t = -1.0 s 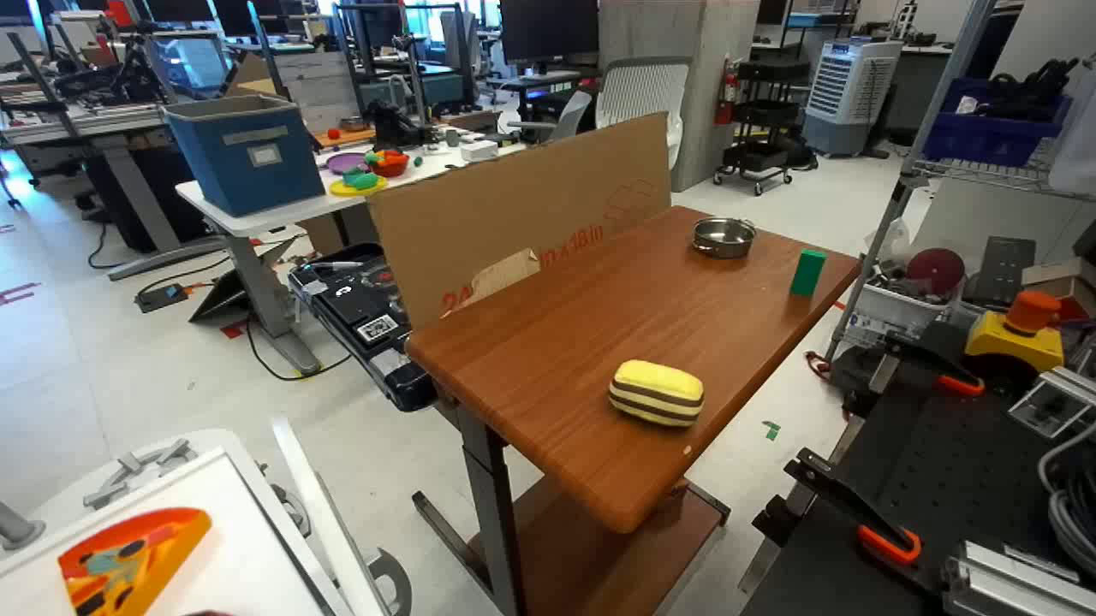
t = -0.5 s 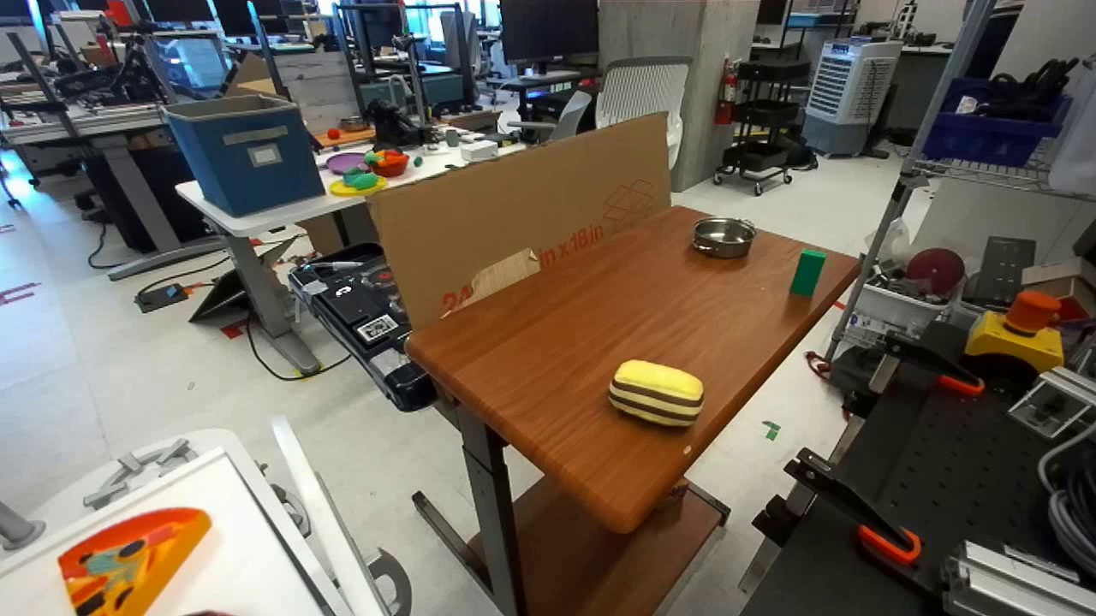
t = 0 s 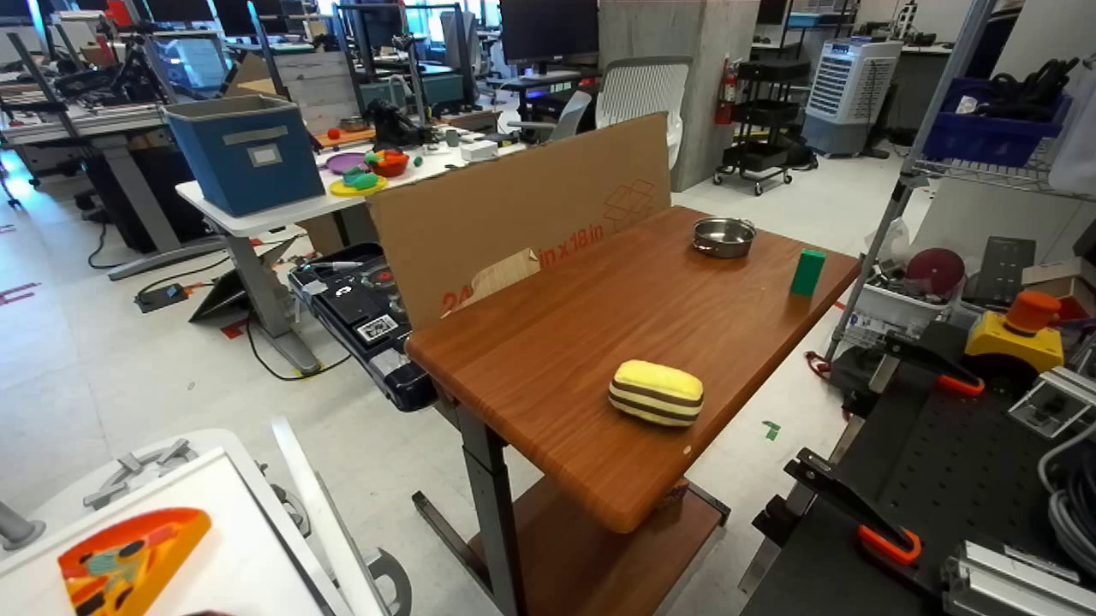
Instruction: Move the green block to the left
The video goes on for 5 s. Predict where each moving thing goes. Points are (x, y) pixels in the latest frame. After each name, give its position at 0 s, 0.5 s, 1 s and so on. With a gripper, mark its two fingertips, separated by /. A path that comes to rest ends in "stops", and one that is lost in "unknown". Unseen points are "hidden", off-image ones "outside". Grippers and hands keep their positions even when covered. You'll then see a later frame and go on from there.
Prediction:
green rectangular block: (807, 274) (807, 274) (807, 274) (807, 274) (807, 274) (808, 273) (813, 267) (760, 279) (751, 301) (743, 324) (738, 337)
black robot gripper: outside (990, 157)/(1021, 151) (882, 213)/(913, 195) (827, 249)/(858, 226) (788, 274)/(815, 250) (786, 285)/(804, 263) (799, 272)/(809, 256) (745, 284)/(758, 266) (754, 304)/(769, 280) (762, 325)/(781, 293) (767, 337)/(788, 301)

